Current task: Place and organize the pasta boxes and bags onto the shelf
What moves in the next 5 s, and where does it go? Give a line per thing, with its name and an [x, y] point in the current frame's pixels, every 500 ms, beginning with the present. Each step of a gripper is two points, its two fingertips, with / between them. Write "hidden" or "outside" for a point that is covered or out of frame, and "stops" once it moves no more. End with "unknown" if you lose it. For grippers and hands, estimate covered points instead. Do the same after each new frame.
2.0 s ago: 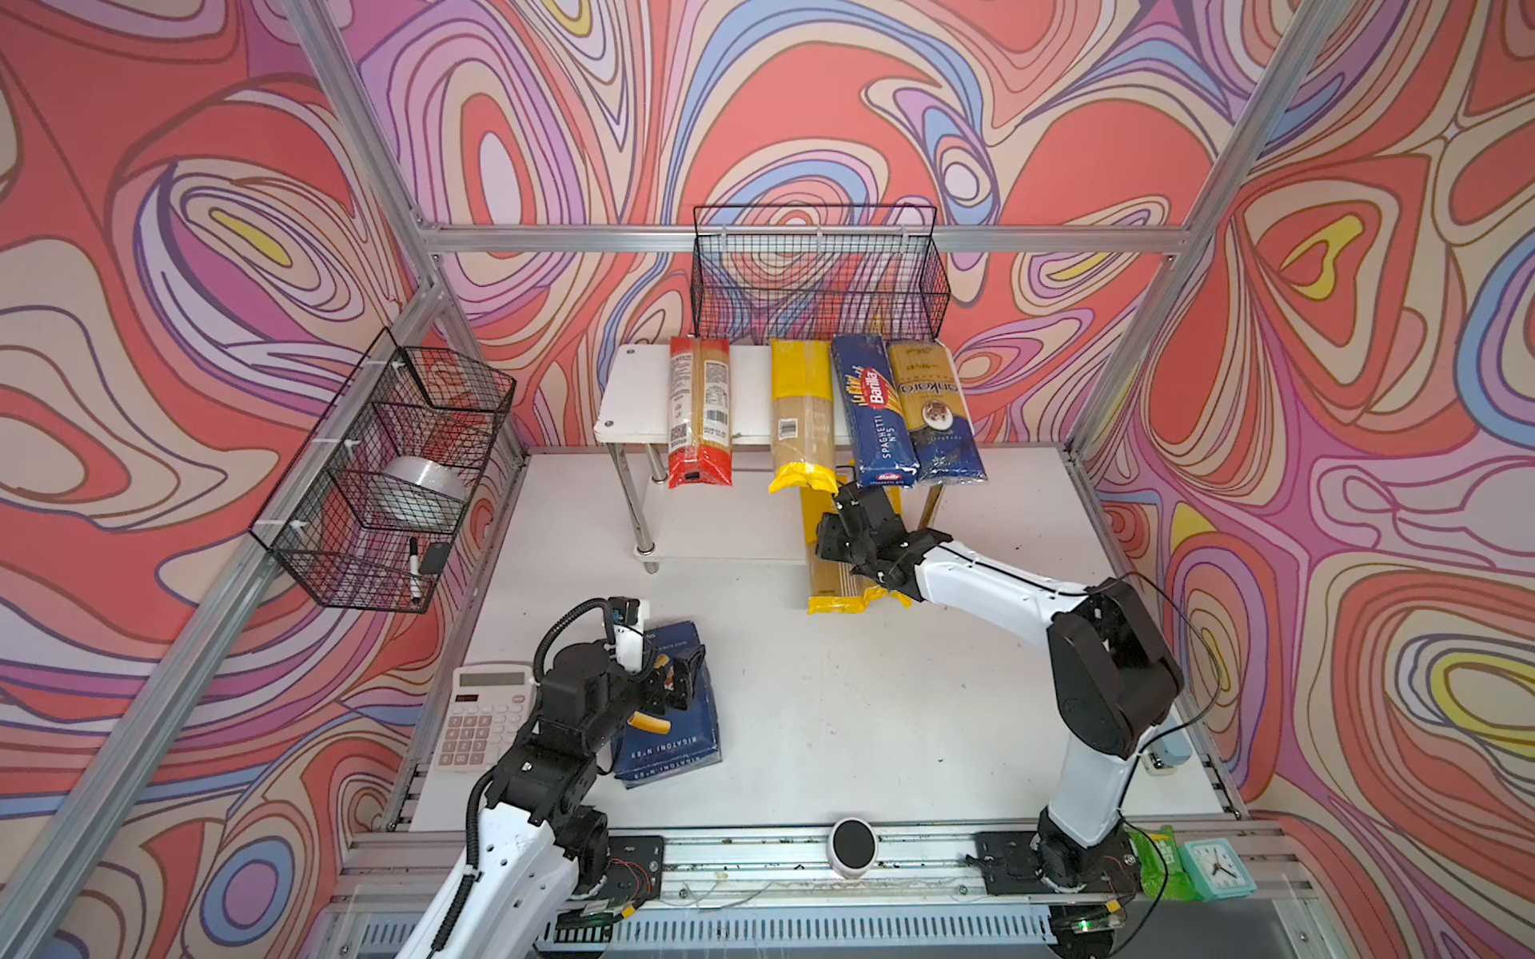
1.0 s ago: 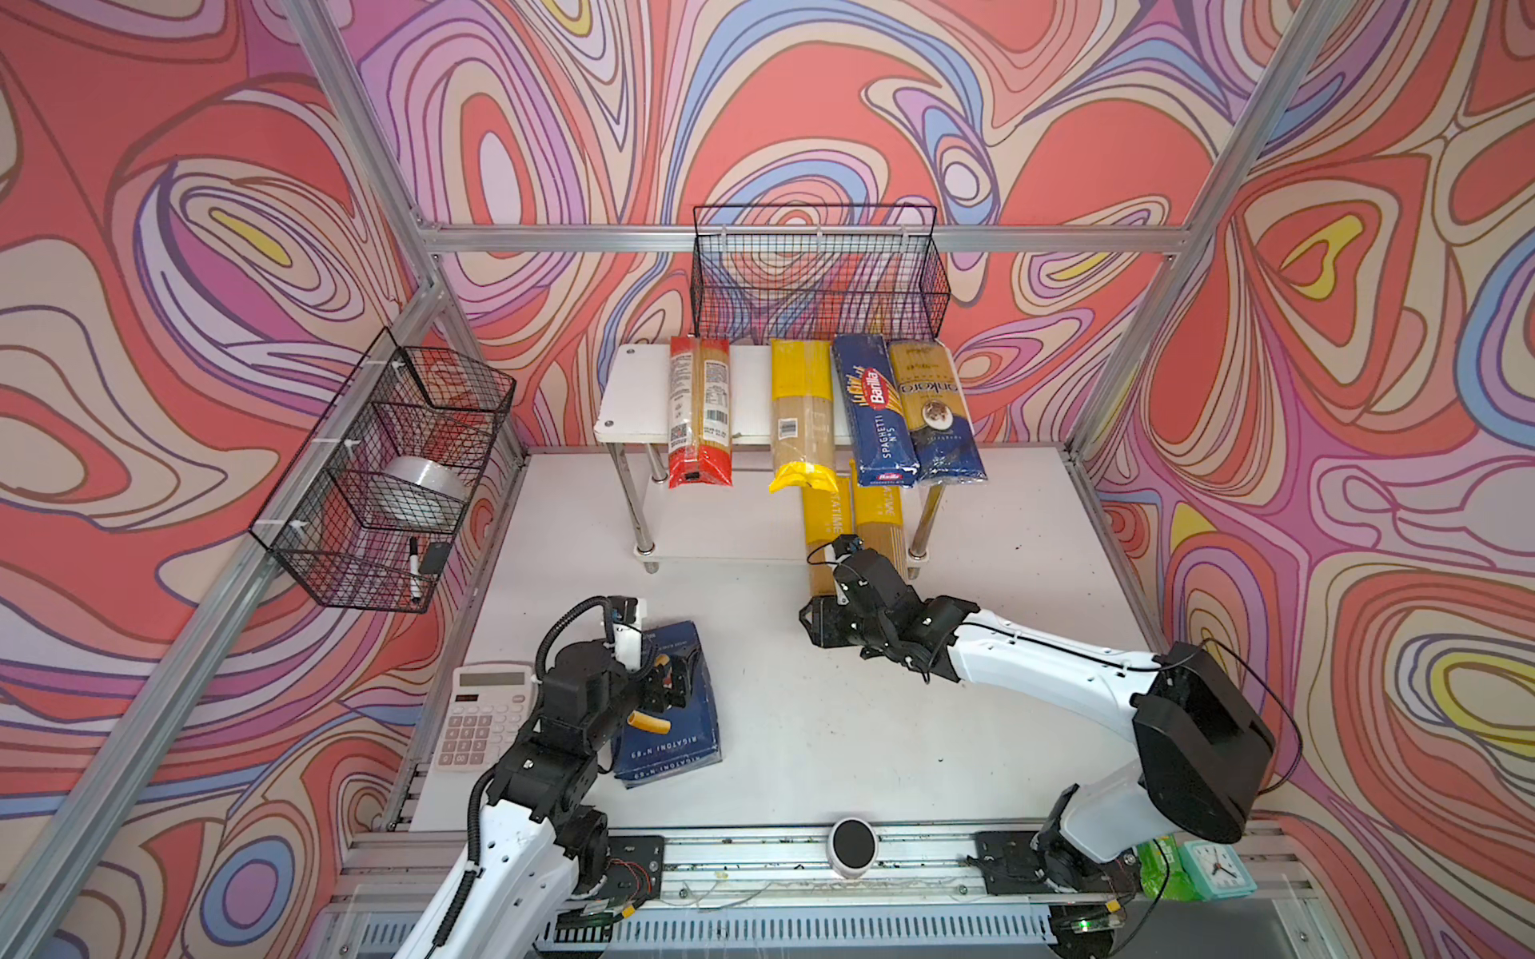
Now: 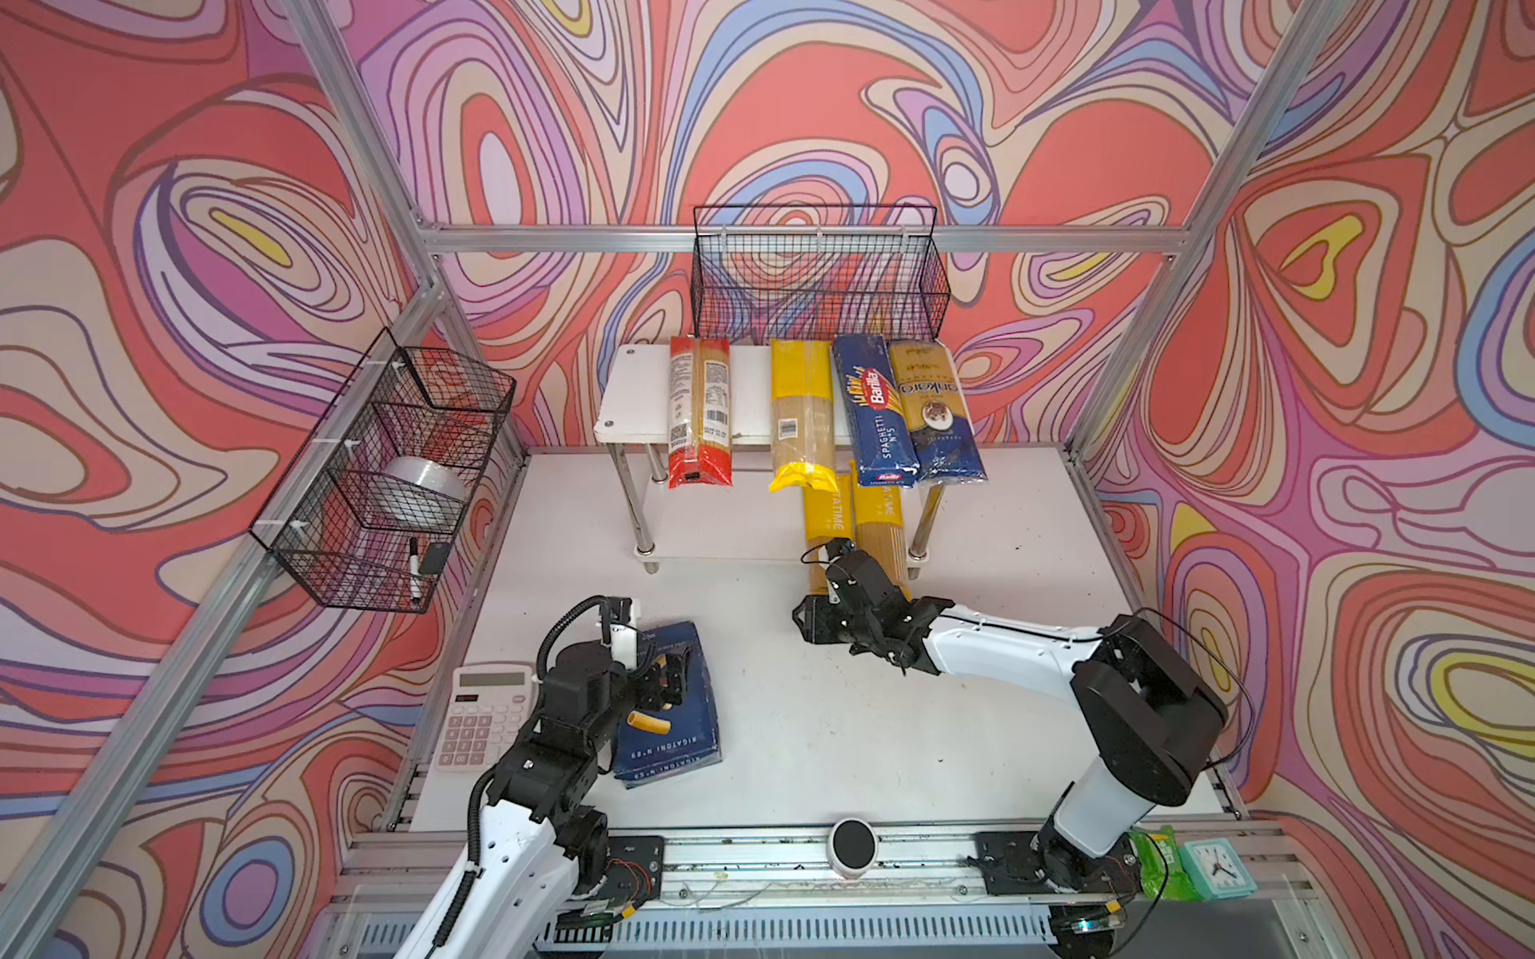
blue Barilla pasta box: [664, 702] [664, 702] [664, 702] [664, 702] [668, 700] [683, 689] [708, 679] [720, 676] [725, 676] [727, 676] [737, 674]
robot's left gripper: [629, 637]/[690, 645] [613, 640]/[675, 642] [594, 643]/[658, 631] [598, 674]/[654, 649] [614, 680]/[668, 656] [646, 654]/[694, 639] [700, 609]/[751, 614] [641, 654]/[697, 638] [641, 710]/[690, 680] [668, 715]/[711, 686] [668, 679]/[715, 659]
robot's right gripper: [794, 613]/[818, 613] [794, 602]/[817, 601] [776, 616]/[797, 607] [739, 658]/[758, 648] [706, 671]/[727, 661] [708, 677]/[729, 668] [755, 696]/[779, 687] [771, 647]/[802, 634] [760, 643]/[790, 630] [770, 674]/[797, 660] [784, 687]/[812, 671]

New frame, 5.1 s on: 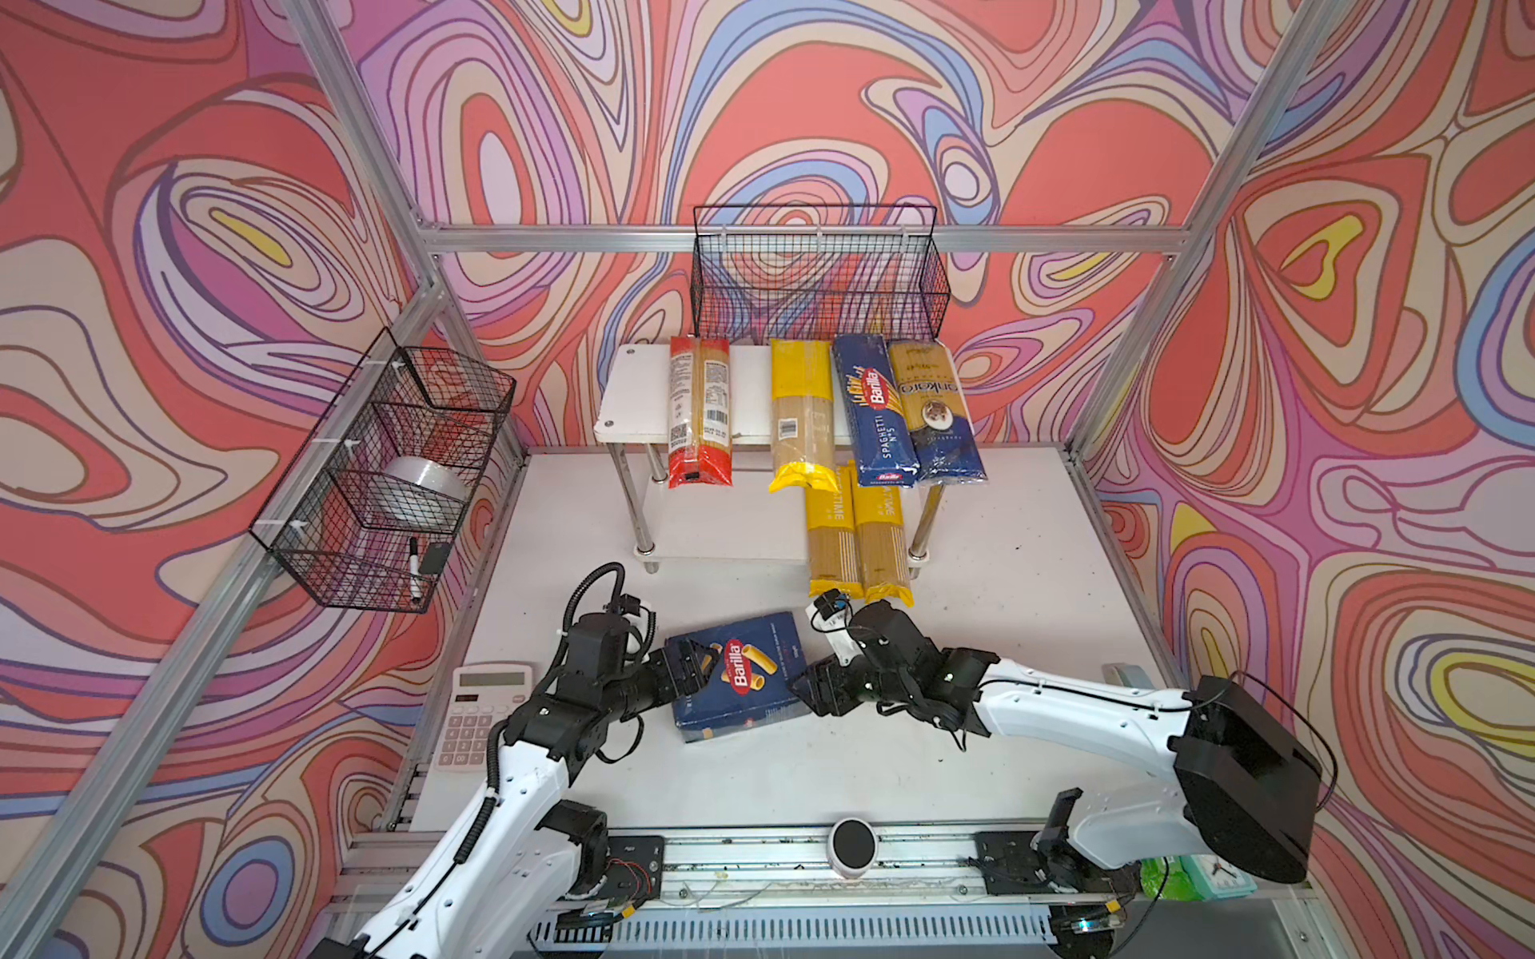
blue Barilla pasta box: [739, 674] [738, 674] [737, 674] [734, 670] [730, 655] [728, 634] [726, 612] [725, 589] [727, 567] [732, 545] [731, 533]
robot's left gripper: [668, 676]/[716, 656] [666, 703]/[712, 685] [676, 699]/[720, 685] [678, 691]/[723, 681] [677, 673]/[723, 667] [675, 648]/[723, 647] [670, 637]/[720, 635] [672, 595]/[722, 593] [676, 562]/[727, 563] [682, 547]/[732, 547] [675, 538]/[726, 533]
robot's right gripper: [788, 685]/[817, 670] [784, 687]/[813, 672] [774, 688]/[802, 674] [770, 684]/[797, 671] [763, 666]/[790, 654] [760, 655]/[789, 643] [751, 621]/[780, 607] [752, 608]/[782, 595] [753, 594]/[784, 584] [754, 557]/[785, 551] [749, 544]/[778, 539]

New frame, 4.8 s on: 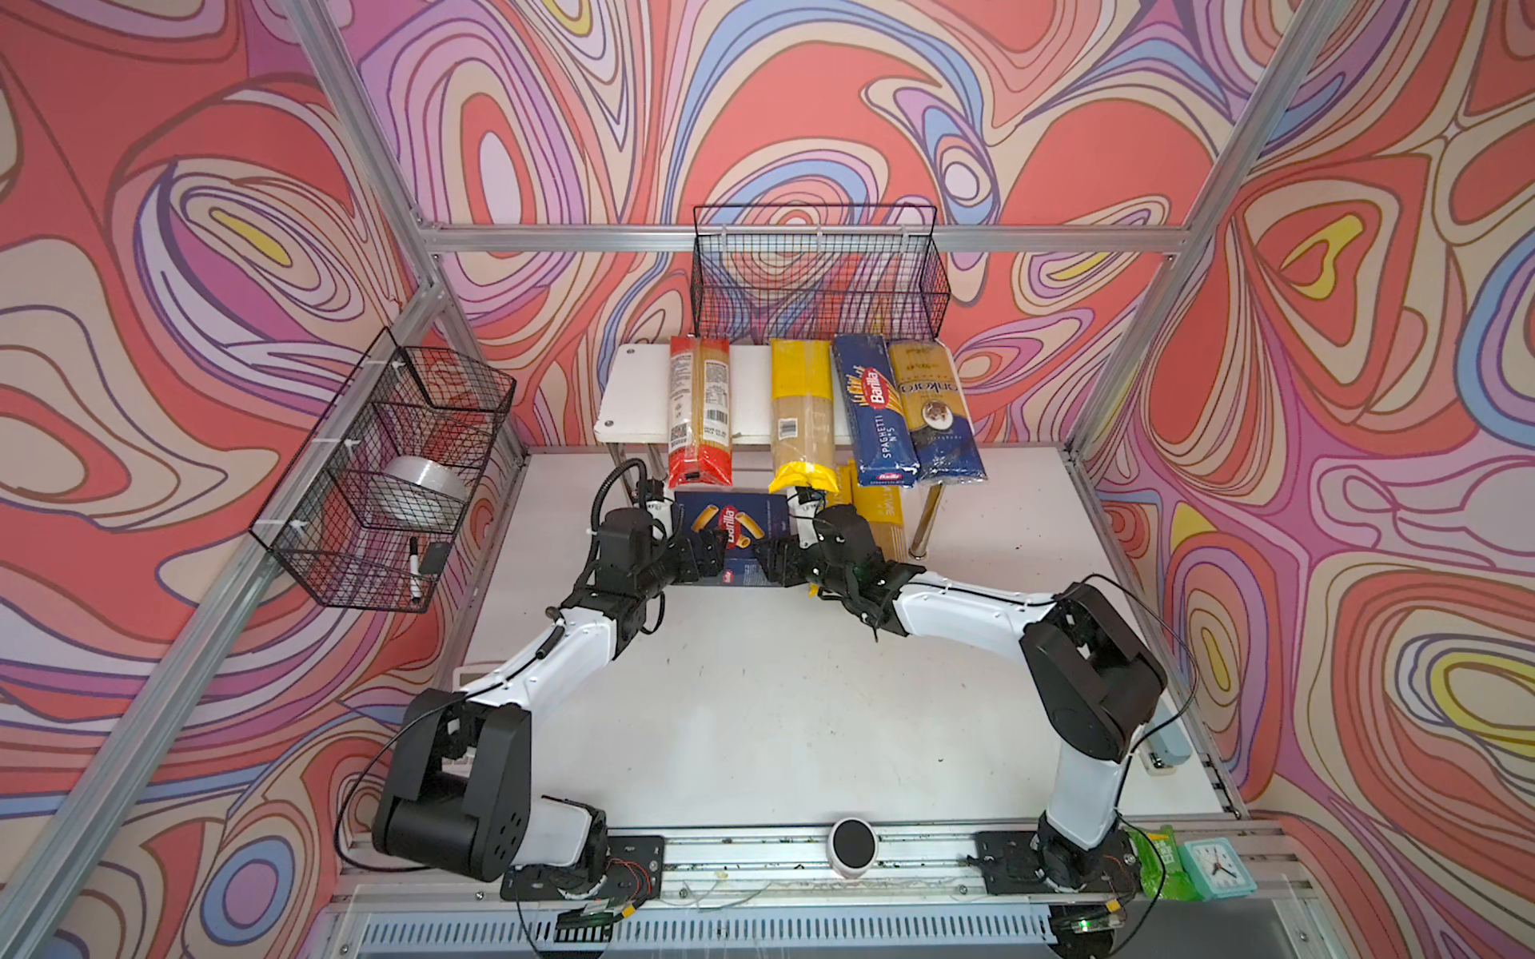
robot's left gripper: [678, 538]/[729, 535] [673, 530]/[724, 524] [660, 526]/[711, 518] [661, 553]/[711, 544] [630, 575]/[687, 565] [619, 608]/[677, 597] [615, 629]/[672, 617] [575, 625]/[632, 605] [560, 606]/[615, 585] [588, 590]/[644, 585] [594, 583]/[651, 582]
robot's right gripper: [750, 547]/[780, 542] [753, 532]/[782, 529] [765, 527]/[793, 526] [781, 562]/[806, 557] [716, 614]/[738, 602] [677, 589]/[698, 577] [683, 553]/[704, 544] [729, 592]/[753, 584] [949, 565]/[1007, 579] [977, 572]/[1033, 582] [973, 558]/[1028, 565]

